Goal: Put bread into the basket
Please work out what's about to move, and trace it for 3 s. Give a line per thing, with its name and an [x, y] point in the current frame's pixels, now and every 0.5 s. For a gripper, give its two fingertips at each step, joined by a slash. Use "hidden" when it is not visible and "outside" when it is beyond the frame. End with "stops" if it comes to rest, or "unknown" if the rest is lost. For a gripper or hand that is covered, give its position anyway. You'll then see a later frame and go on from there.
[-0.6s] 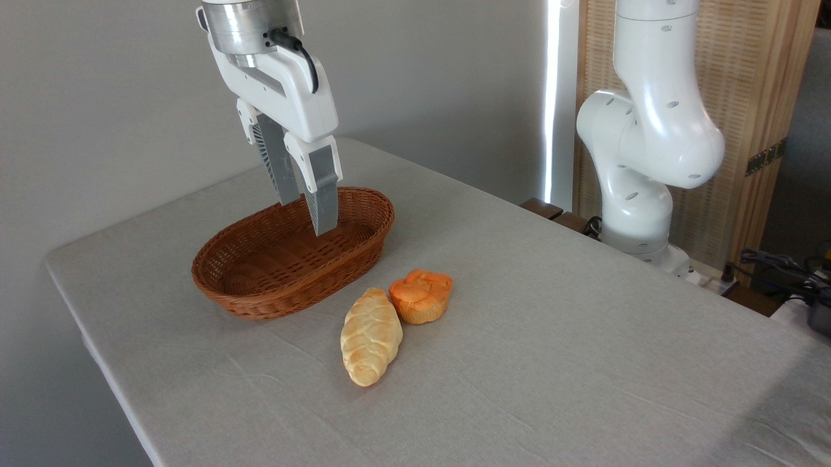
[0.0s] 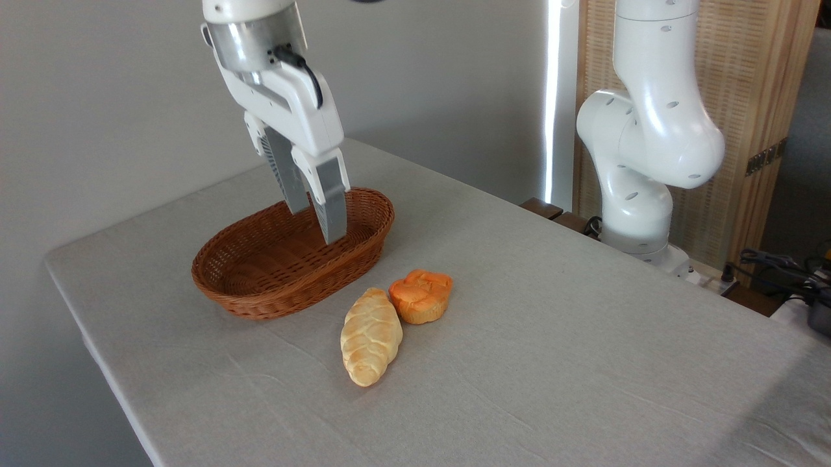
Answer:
round orange bread bun: [421, 296] [421, 296] [421, 296] [421, 296] [416, 282] [371, 246] [318, 223]
robot gripper: [335, 240]/[300, 210] [393, 271]/[357, 241] [427, 311]/[405, 279] [426, 313]/[412, 280] [414, 290]/[407, 273] [369, 250]/[361, 235] [317, 226]/[309, 213]

